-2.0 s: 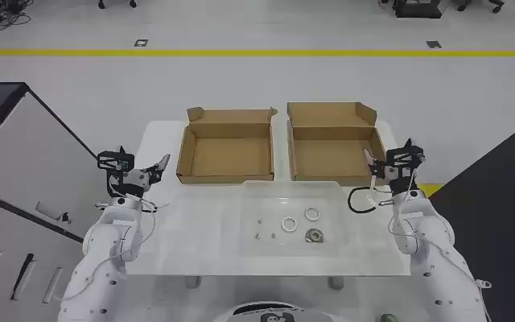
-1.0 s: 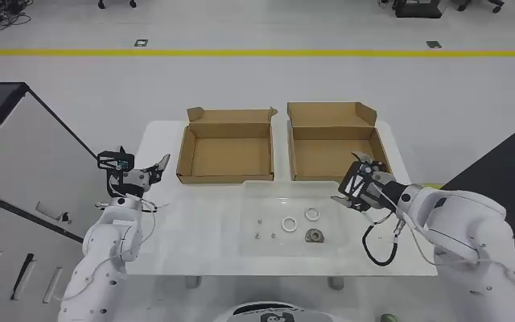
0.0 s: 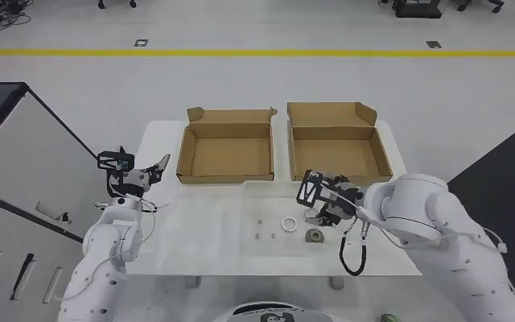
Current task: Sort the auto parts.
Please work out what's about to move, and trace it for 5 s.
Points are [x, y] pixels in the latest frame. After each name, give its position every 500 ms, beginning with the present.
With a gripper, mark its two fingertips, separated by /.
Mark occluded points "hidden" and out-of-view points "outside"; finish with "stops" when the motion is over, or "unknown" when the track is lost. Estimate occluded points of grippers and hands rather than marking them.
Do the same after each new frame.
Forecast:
robot's right gripper: [307, 228]/[324, 177] [316, 240]/[325, 191] [319, 249]/[324, 202] [320, 251]/[324, 204] [319, 256]/[321, 211] [318, 252]/[318, 220] [317, 251]/[317, 228] [316, 252]/[315, 230] [314, 251]/[313, 230] [315, 250]/[314, 231] [316, 251]/[315, 233]

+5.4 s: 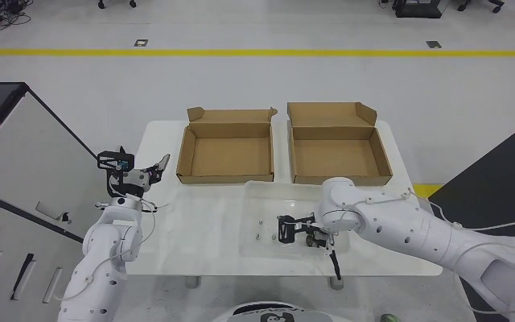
metal flange with bolt holes: [315, 240] [316, 232] [318, 224] [320, 213] [326, 193] [343, 173] [373, 159] [389, 143] [408, 118] [394, 113] [400, 122]
robot's right gripper: [316, 244]/[316, 239] [313, 233]/[313, 227] [320, 221]/[320, 215] [320, 221]/[321, 214] [327, 184]/[329, 180] [336, 177]/[332, 177] [389, 152]/[375, 156] [391, 150]/[376, 154] [418, 103]/[398, 113] [386, 113]/[368, 121] [421, 119]/[400, 128]

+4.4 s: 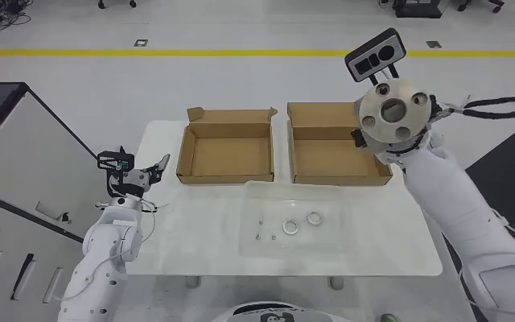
metal flange with bolt holes: [394, 111] [396, 124] [427, 109] [430, 112] [419, 112] [386, 106] [354, 100] [345, 109] [345, 127] [355, 141] [361, 153]
robot's right gripper: [401, 110]/[382, 120] [406, 122]/[386, 130] [426, 110]/[405, 119] [421, 120]/[401, 128] [434, 116]/[414, 125] [386, 105]/[371, 112] [358, 104]/[357, 106] [342, 111]/[346, 110] [347, 129]/[352, 127] [357, 149]/[362, 147] [362, 154]/[367, 153]

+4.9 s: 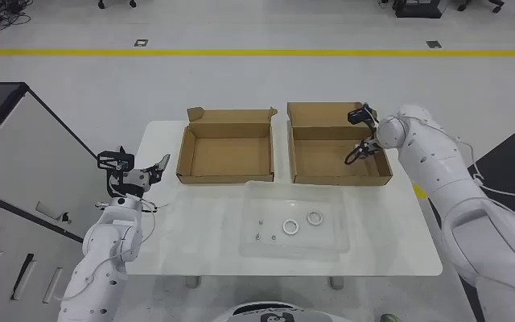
metal flange with bolt holes: [362, 151] [357, 157] [354, 160] [354, 160] [354, 160] [354, 160] [354, 160] [354, 160] hidden [354, 160] [354, 160]
robot's right gripper: [362, 153]/[367, 151] [359, 158]/[363, 157] [351, 163]/[363, 159] [334, 143]/[368, 131] [322, 165]/[351, 143] [320, 188]/[346, 159] [311, 213]/[325, 166] [319, 231]/[315, 181] [321, 244]/[314, 196] [318, 240]/[314, 211] [317, 226]/[315, 210]

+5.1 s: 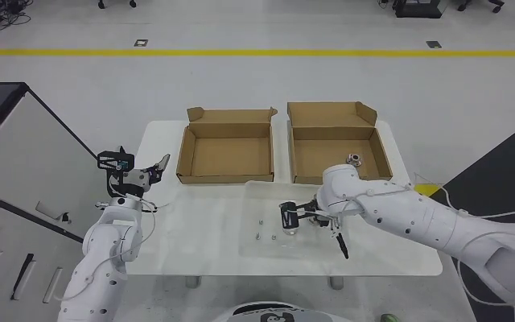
white plastic ring: [315, 217] [314, 218] [313, 222] [312, 225] [311, 224] [310, 222] [312, 219] [315, 214] [320, 193] [325, 166] [352, 151]
robot's right gripper: [318, 226]/[315, 210] [316, 222]/[315, 211] [315, 229]/[312, 211] [314, 233]/[310, 213] [312, 233]/[309, 214] [310, 223]/[310, 222] [309, 213]/[309, 213] [319, 210]/[319, 210] [313, 185]/[313, 185] [318, 167]/[318, 167] [333, 156]/[332, 156]

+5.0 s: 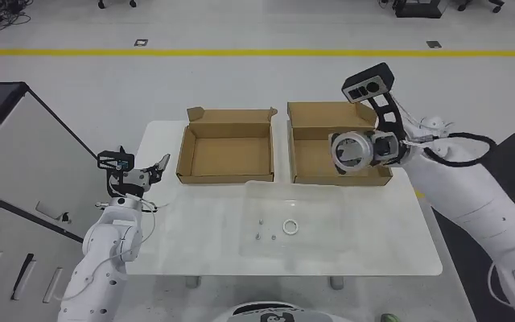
white plastic ring: [352, 151] [378, 145] [417, 101] [424, 99] [423, 100] [419, 100] [403, 102] [394, 104] [366, 99] [345, 101] [347, 109]
robot's right gripper: [333, 156]/[332, 156] [361, 151]/[360, 151] [392, 114]/[391, 114] [417, 109]/[415, 109] [345, 133]/[344, 133] [384, 110]/[382, 110] [345, 125]/[344, 125] [368, 116]/[367, 117] [344, 107]/[343, 108] [340, 106]/[340, 106] [354, 112]/[354, 112]

